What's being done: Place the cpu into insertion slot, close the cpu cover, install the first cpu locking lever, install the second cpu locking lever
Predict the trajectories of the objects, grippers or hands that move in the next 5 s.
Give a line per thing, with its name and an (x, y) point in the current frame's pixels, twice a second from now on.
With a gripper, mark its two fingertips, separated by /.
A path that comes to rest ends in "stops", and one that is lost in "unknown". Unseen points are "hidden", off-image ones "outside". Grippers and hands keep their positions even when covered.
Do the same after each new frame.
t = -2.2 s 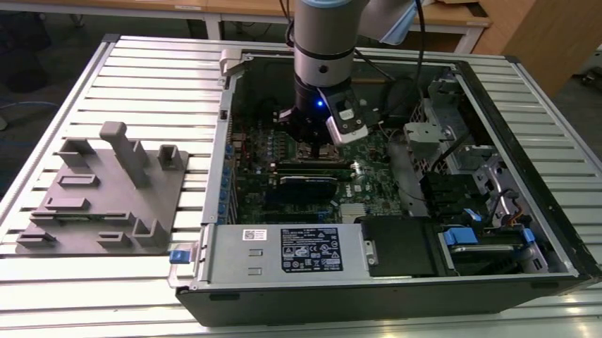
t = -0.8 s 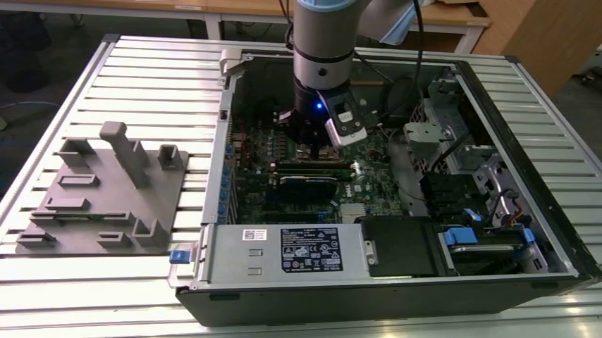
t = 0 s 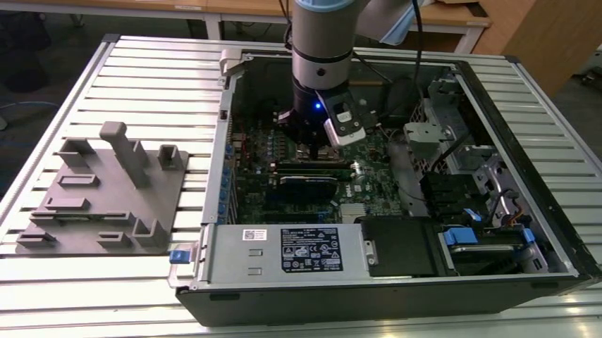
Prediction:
gripper: (314, 159)/(314, 159) (311, 159)/(311, 159) (308, 159)/(307, 159) (306, 161)/(306, 161) (304, 161)/(304, 161) stops

